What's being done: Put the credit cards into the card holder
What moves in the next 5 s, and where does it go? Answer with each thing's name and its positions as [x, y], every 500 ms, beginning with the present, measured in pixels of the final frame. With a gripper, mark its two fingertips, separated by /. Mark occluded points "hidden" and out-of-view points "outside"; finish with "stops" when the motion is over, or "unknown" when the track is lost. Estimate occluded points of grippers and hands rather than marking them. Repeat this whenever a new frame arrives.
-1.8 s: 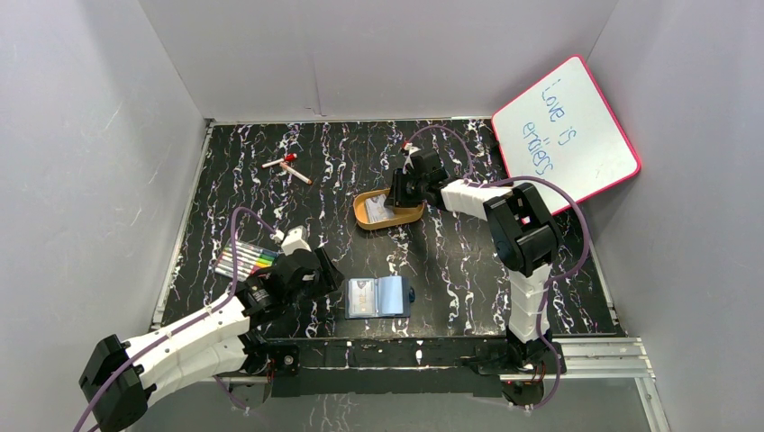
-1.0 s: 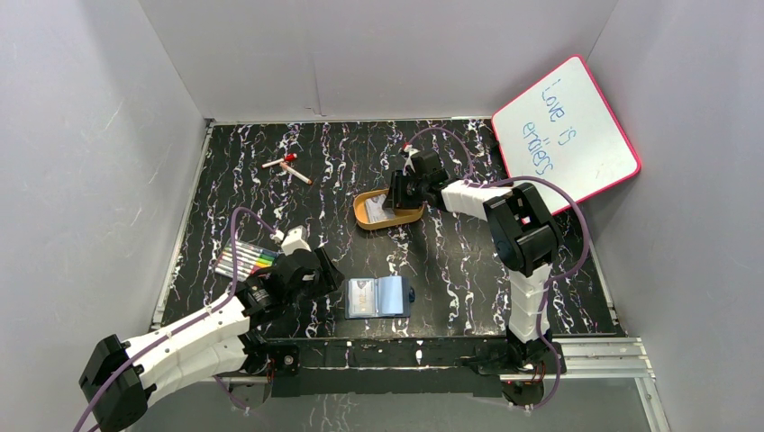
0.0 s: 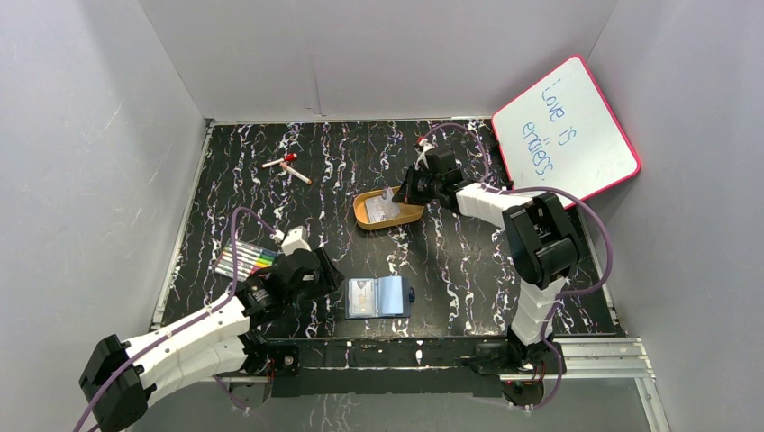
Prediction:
silver credit card: [389, 204] [390, 231] [392, 257] [403, 285] [412, 290] [412, 292] [411, 292] [411, 291] [405, 294] [403, 296] [409, 291]
robot's left gripper: [327, 281]/[342, 276] [326, 280]/[341, 274] [324, 278]/[339, 273] [344, 281]/[356, 277] [370, 287]/[378, 285] stops
robot's right gripper: [394, 199]/[394, 199] [397, 200]/[397, 200] [399, 252]/[399, 252] [410, 279]/[410, 279] [419, 284]/[419, 284] [412, 288]/[412, 288] [415, 287]/[415, 287] [418, 282]/[418, 282] [410, 288]/[410, 288] [407, 286]/[407, 286] [415, 287]/[415, 287]

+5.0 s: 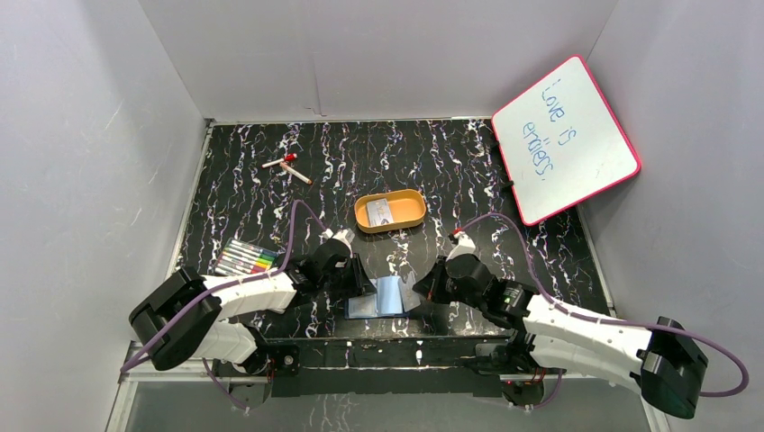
robot's right gripper: [415, 286]/[415, 286] [415, 289]/[415, 289] [416, 288]/[416, 288] [415, 289]/[415, 289] [416, 289]/[416, 289] [418, 290]/[418, 290] [419, 289]/[419, 289] [416, 291]/[416, 291] [406, 289]/[406, 289] [402, 290]/[402, 290] [400, 290]/[400, 290]

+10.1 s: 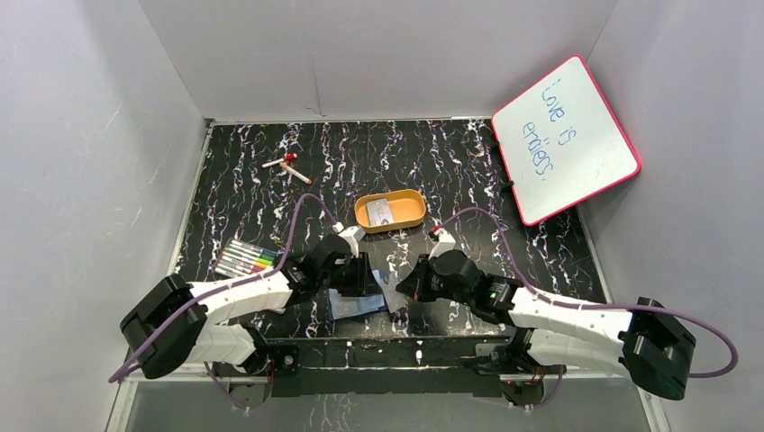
silver credit card: [393, 292] [394, 291] [396, 292] [406, 285] [407, 285] [405, 285] [402, 285] [401, 285] [403, 284] stops
robot's left gripper: [373, 291]/[381, 291] [359, 289]/[373, 289] [356, 289]/[380, 297] [358, 286]/[378, 298] [364, 293]/[377, 301] [362, 292]/[370, 296] [357, 292]/[373, 299] [361, 290]/[379, 298] stops
robot's right gripper: [398, 286]/[398, 286] [397, 286]/[397, 286] [399, 286]/[399, 286] [409, 282]/[409, 282] [411, 280]/[411, 280] [408, 282]/[408, 282] [398, 285]/[398, 285] [406, 278]/[406, 278] stops

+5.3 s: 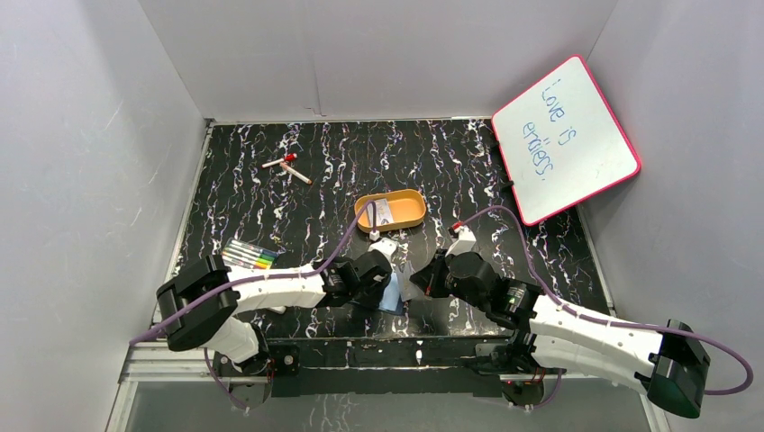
silver credit card: [409, 282] [406, 288] [403, 293] [399, 301] [395, 310] [395, 311] [397, 311] [399, 311] [398, 307] [398, 306] [391, 296]
robot's left gripper: [374, 294]/[381, 297] [372, 295]/[374, 296] [370, 293]/[372, 293] [370, 291]/[372, 291] [370, 289]/[372, 289] [370, 289]/[372, 289] [370, 289]/[372, 289] [370, 289]/[372, 289] [370, 288]/[372, 288] [370, 288]/[372, 288] [360, 282]/[379, 281]
robot's right gripper: [412, 277]/[412, 277] [413, 279]/[413, 279] [410, 287]/[410, 287] [403, 302]/[403, 302] [400, 306]/[400, 306] [399, 304]/[399, 304] [402, 308]/[402, 308] [405, 305]/[405, 305] [405, 300]/[405, 300] [404, 298]/[404, 298] [396, 289]/[396, 289]

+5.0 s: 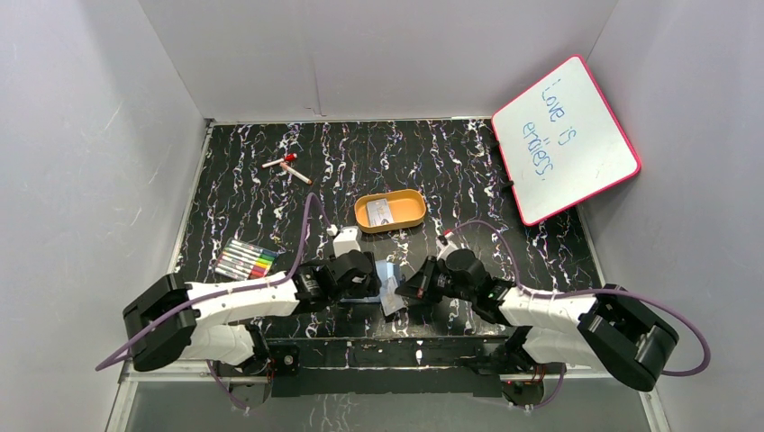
silver credit card: [392, 296] [381, 295] [373, 294] [373, 284] [375, 273] [377, 276] stops
robot's left gripper: [360, 283]/[379, 282] [349, 271]/[371, 270] [349, 271]/[368, 271] [332, 282]/[347, 279] [326, 291]/[338, 286] [337, 292]/[343, 289] stops
robot's right gripper: [397, 289]/[397, 289] [383, 283]/[383, 283] [375, 285]/[375, 285] [376, 272]/[376, 272] [383, 266]/[383, 266] [382, 270]/[382, 270] stops

